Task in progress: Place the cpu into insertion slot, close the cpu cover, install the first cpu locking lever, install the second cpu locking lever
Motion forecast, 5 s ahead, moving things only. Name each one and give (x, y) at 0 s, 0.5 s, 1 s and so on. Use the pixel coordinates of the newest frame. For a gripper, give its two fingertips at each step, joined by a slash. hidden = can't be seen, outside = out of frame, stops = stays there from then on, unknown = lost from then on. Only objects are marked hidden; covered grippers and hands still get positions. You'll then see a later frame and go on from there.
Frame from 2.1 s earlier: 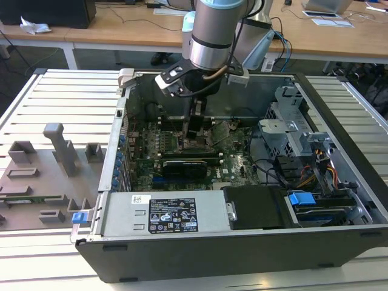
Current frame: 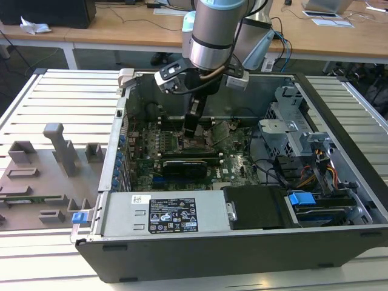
silver square CPU chip: (192, 131) (192, 131) (192, 131) (192, 131) (192, 131) (193, 131) (196, 131) (201, 131) (199, 132) (197, 132) (195, 133)
gripper: (190, 136)/(194, 125) (189, 136)/(194, 125) (189, 136)/(194, 125) (190, 137)/(193, 125) (192, 138)/(192, 126) (194, 138)/(193, 126) (200, 138)/(199, 126) (204, 138)/(202, 126) (200, 139)/(199, 127) (197, 139)/(196, 127) (196, 140)/(195, 128)

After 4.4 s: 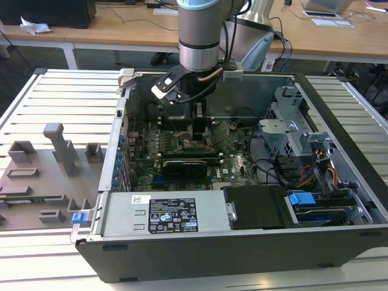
gripper: (197, 139)/(196, 127) (196, 140)/(195, 127) (194, 140)/(193, 128) (193, 140)/(192, 128) (193, 140)/(192, 128) (192, 141)/(191, 129) (191, 142)/(190, 130) stops

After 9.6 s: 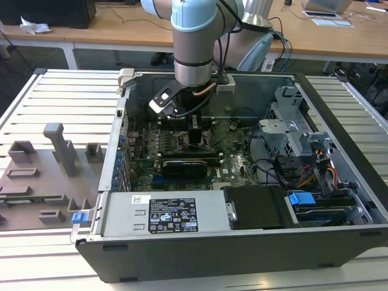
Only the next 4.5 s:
gripper: (194, 149)/(192, 135) (194, 148)/(192, 134) (194, 144)/(192, 131) (194, 137)/(193, 131) (194, 132)/(194, 131) (194, 130)/(194, 130) (194, 129)/(194, 129) stops

